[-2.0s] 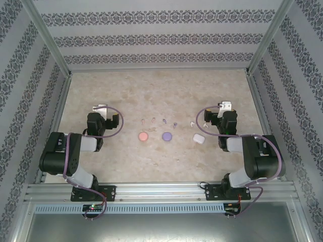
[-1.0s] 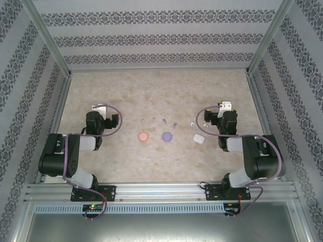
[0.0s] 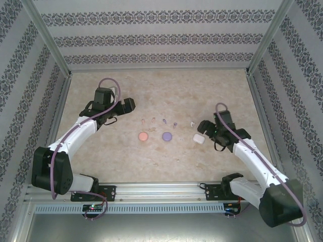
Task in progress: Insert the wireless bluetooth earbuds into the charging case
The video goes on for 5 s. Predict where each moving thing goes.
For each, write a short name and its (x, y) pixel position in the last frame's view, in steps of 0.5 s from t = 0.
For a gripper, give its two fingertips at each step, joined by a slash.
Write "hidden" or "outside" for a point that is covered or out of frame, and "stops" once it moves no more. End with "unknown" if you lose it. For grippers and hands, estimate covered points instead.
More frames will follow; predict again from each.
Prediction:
white charging case: (199, 139) (199, 139) (199, 139) (199, 139) (199, 139) (194, 131) (185, 112) stops
robot's left gripper: (117, 108)/(133, 104) (129, 120)/(143, 114) (132, 120)/(147, 114) (133, 120)/(148, 115) (135, 119)/(150, 115) (140, 123)/(153, 119) (160, 117)/(172, 117) (174, 112)/(182, 112) (180, 111)/(186, 111) (183, 111)/(187, 111) (186, 112)/(188, 112)
robot's right gripper: (202, 128)/(216, 136) (198, 133)/(212, 141) (195, 134)/(208, 141) (193, 136)/(205, 142) (195, 136)/(204, 141) (191, 127)/(200, 133) (184, 106)/(188, 115) (184, 104)/(186, 113) (184, 104)/(187, 114) stops

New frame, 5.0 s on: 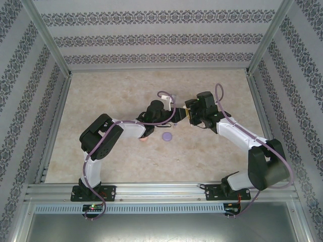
white charging case: (185, 110) (187, 111) (187, 111) (187, 110) (188, 105) (188, 107) (189, 108) (191, 109) (192, 108) (192, 107) (193, 105)
robot's left gripper: (186, 112)/(188, 112) (185, 112)/(187, 112) (185, 112)/(186, 112) (186, 112)/(187, 112) (186, 106)/(187, 107) (186, 108)/(187, 108) (188, 108)/(189, 108) (190, 110)/(191, 110) (191, 108)/(191, 108) stops
robot's right gripper: (186, 105)/(188, 115) (202, 91)/(209, 106) (192, 108)/(202, 113) (189, 112)/(198, 115) (195, 115)/(202, 119) (197, 113)/(201, 114) (195, 110)/(198, 111) (195, 110)/(197, 111) stops

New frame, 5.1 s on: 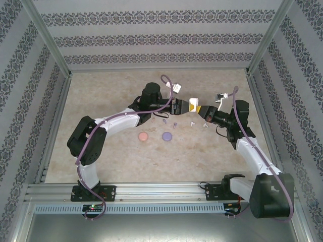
white charging case: (194, 105) (182, 101) (178, 103) (174, 105) (170, 106) (170, 106) (170, 106) (168, 107) (165, 105) (164, 101) (162, 97)
robot's left gripper: (189, 106)/(193, 107) (165, 91)/(173, 95) (161, 103)/(168, 107) (163, 105)/(168, 109) (165, 107)/(168, 110) (166, 109)/(168, 111) (167, 110)/(168, 110) (166, 112)/(168, 112) (162, 105)/(164, 106) (160, 103)/(162, 105) (163, 99)/(164, 102)
robot's right gripper: (196, 108)/(196, 108) (186, 105)/(186, 105) (176, 108)/(176, 108) (175, 109)/(175, 109) (173, 108)/(173, 108) (173, 107)/(173, 107) (173, 108)/(173, 108) (179, 102)/(185, 101) (191, 114)/(200, 117) (190, 123)/(199, 127) (187, 119)/(197, 123)

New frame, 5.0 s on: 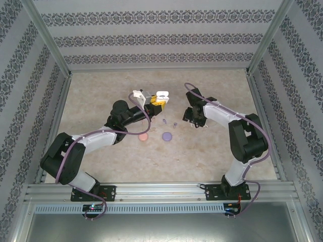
white charging case: (162, 97) (162, 97) (162, 97) (162, 97) (163, 98) (164, 99) (167, 97) (171, 92) (174, 88) (175, 86) (175, 85)
robot's left gripper: (163, 99)/(164, 102) (163, 99)/(165, 101) (163, 99)/(165, 101) (163, 99)/(165, 102) (164, 100)/(166, 103) (165, 101)/(167, 103) (166, 101)/(168, 104) (171, 95)/(173, 99) (175, 88)/(177, 91) stops
robot's right gripper: (187, 119)/(197, 123) (188, 122)/(197, 124) (189, 123)/(196, 125) (189, 123)/(196, 125) (191, 123)/(195, 124) (191, 120)/(194, 121) (192, 96)/(195, 97) (188, 88)/(191, 88) (181, 82)/(183, 82) (176, 82)/(177, 82) (174, 83)/(175, 83)

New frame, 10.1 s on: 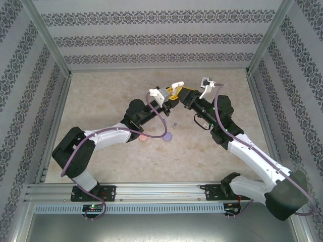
white charging case: (177, 88) (174, 87) (171, 86) (165, 86) (160, 87) (161, 88) (161, 88) stops
white earbud: (174, 90) (173, 89) (172, 88) (167, 87) (163, 88) (163, 89) (164, 89) stops
white earbud: (205, 126) (205, 126) (205, 126) hidden hidden hidden hidden hidden hidden (186, 139) (187, 139)
robot's left gripper: (178, 90)/(180, 93) (178, 89)/(180, 92) (175, 87)/(177, 90) (162, 87)/(165, 89) (160, 89)/(163, 92) (161, 90)/(164, 93) (161, 90)/(164, 93) stops
robot's right gripper: (178, 88)/(181, 88) (179, 88)/(180, 89) (189, 91)/(189, 92) (190, 115)/(191, 115) (187, 132)/(188, 132) (186, 136)/(189, 139) (185, 135)/(193, 140) (183, 137)/(193, 140) (182, 139)/(193, 140) (181, 136)/(192, 139) (184, 139)/(193, 140)

